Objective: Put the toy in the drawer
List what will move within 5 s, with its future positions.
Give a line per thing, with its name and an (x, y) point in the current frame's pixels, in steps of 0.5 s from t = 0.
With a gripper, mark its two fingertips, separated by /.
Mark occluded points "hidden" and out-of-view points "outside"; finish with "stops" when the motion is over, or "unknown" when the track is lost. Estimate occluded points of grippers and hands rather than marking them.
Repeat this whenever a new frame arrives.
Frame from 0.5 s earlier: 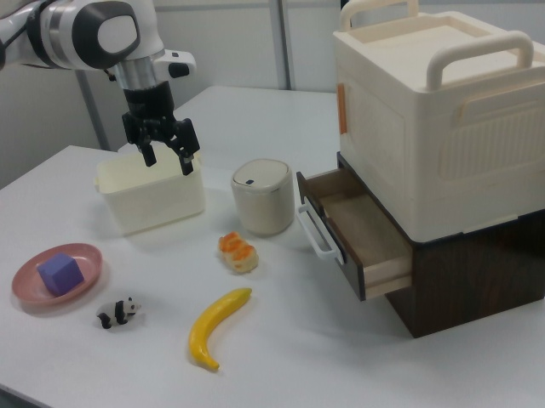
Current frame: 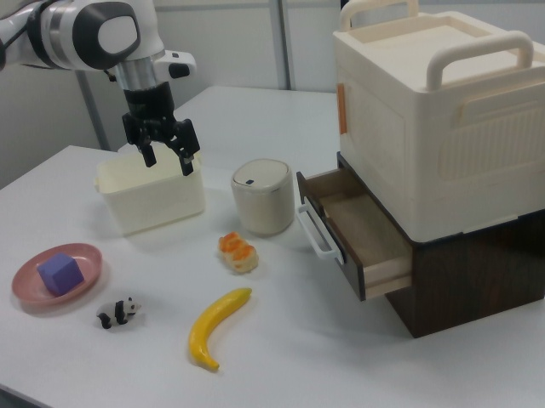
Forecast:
black and white panda toy: (118, 313) (118, 313) (118, 313) (119, 312) (121, 310) (129, 296) (165, 222) (236, 196) (309, 174) (340, 183) (355, 205)
gripper: (188, 173)/(155, 165) (188, 188)/(154, 180) (171, 253)/(140, 240) (149, 295)/(128, 278) (132, 320)/(118, 307) (136, 301)/(128, 294) (173, 225)/(163, 220) (238, 185)/(225, 182) (328, 160)/(312, 159) (348, 172)/(332, 171) (349, 170)/(321, 168)

